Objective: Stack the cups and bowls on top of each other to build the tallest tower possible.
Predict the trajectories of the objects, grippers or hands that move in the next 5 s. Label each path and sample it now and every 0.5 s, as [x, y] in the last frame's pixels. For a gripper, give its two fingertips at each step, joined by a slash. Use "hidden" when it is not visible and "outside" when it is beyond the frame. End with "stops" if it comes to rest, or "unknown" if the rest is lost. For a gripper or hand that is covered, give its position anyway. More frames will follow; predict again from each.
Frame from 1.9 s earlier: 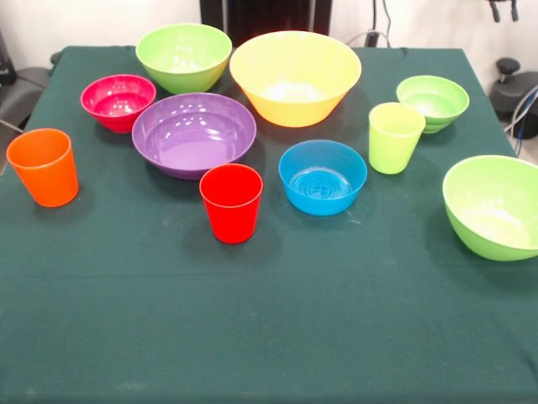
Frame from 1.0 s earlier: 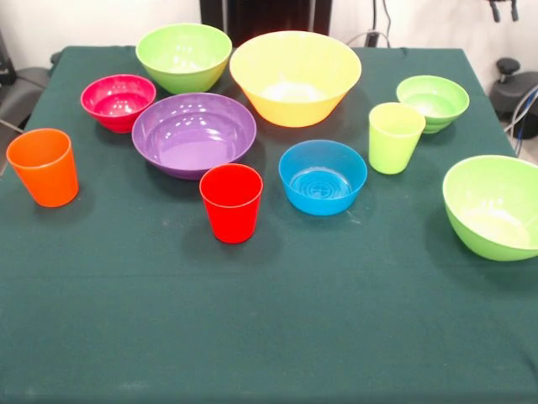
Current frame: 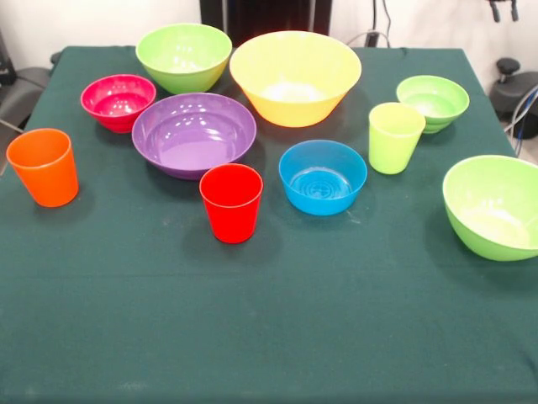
left gripper: outside outside [355, 1]/[395, 3] [347, 13]/[386, 15] [343, 21]/[383, 23] [337, 24]/[377, 26] [327, 30]/[366, 33] [321, 37]/[361, 39] [319, 40]/[359, 42] [302, 37]/[341, 40] [292, 31]/[330, 33]
right gripper: [497, 21]/[515, 20] [497, 21]/[515, 20] [496, 20]/[515, 19] [496, 19]/[514, 19] [496, 19]/[514, 19] [496, 19]/[514, 19] [496, 19]/[514, 19] [481, 18]/[499, 19] [440, 12]/[459, 16] [400, 0]/[419, 5] outside

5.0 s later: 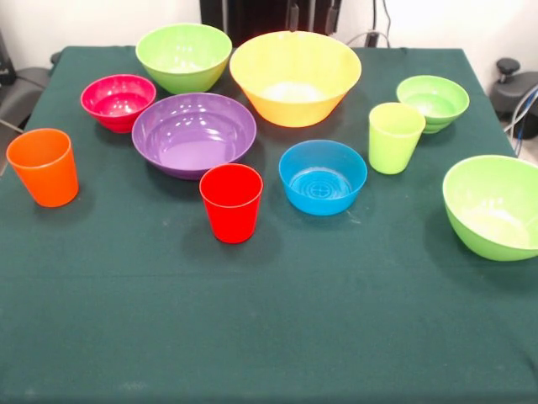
left gripper: [292, 31]/[330, 33] [295, 28]/[333, 29] [294, 28]/[333, 29] [294, 30]/[332, 32] [296, 36]/[335, 37] [300, 52]/[340, 53] [301, 74]/[343, 74] [297, 91]/[340, 92] [293, 105]/[337, 105] [289, 114]/[334, 114] [285, 122]/[334, 123]

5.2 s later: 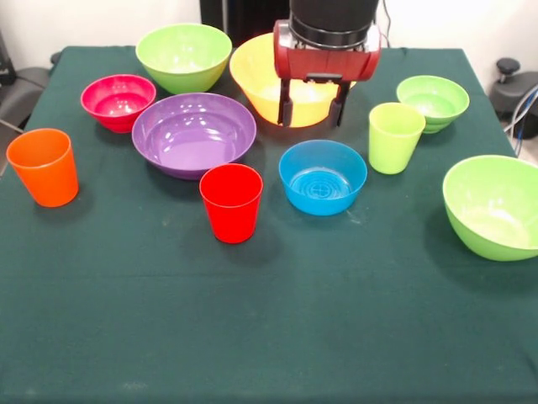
left gripper: [284, 125]/[334, 127] [275, 154]/[328, 156] [245, 171]/[298, 174] [210, 176]/[263, 180] [211, 176]/[264, 180] [232, 168]/[284, 171] [246, 156]/[298, 158] [256, 151]/[308, 154] [265, 155]/[316, 157] stops

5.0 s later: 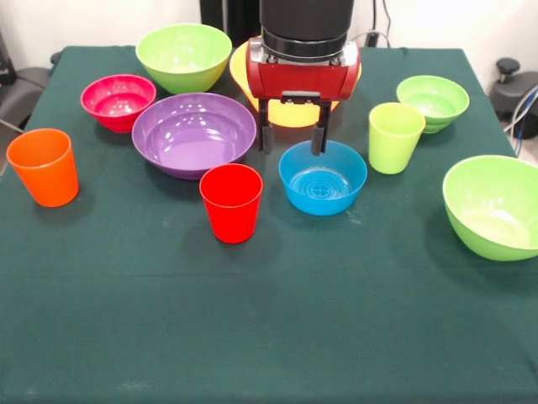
left gripper: [266, 153]/[318, 155] [266, 153]/[318, 155] [278, 152]/[329, 153] [303, 152]/[355, 153] [320, 160]/[371, 161] [316, 174]/[368, 176] [314, 173]/[364, 177] [323, 161]/[371, 165] [334, 155]/[380, 159] [340, 155]/[385, 159] [342, 160]/[388, 164]

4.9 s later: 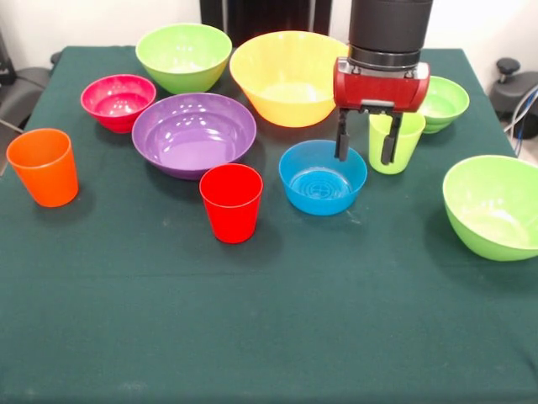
left gripper: [340, 160]/[387, 164] [347, 162]/[393, 166] [333, 162]/[379, 166] [316, 166]/[360, 171] [317, 169]/[360, 175] [323, 167]/[368, 172] [327, 166]/[371, 171] [336, 167]/[380, 171] [350, 170]/[394, 173] [354, 175]/[398, 177] [350, 181]/[392, 183]

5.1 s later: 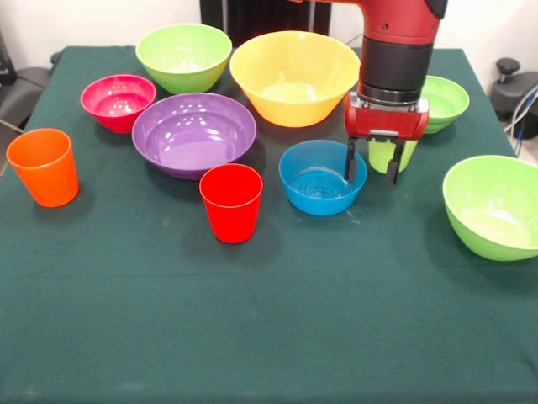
left gripper: [349, 182]/[391, 184] [348, 185]/[389, 187] [346, 187]/[387, 190] [338, 189]/[379, 192] [334, 191]/[376, 194] [337, 192]/[379, 194] [339, 192]/[381, 194] [341, 191]/[383, 195] [342, 192]/[382, 195] [345, 193]/[378, 194] [352, 193]/[371, 194]

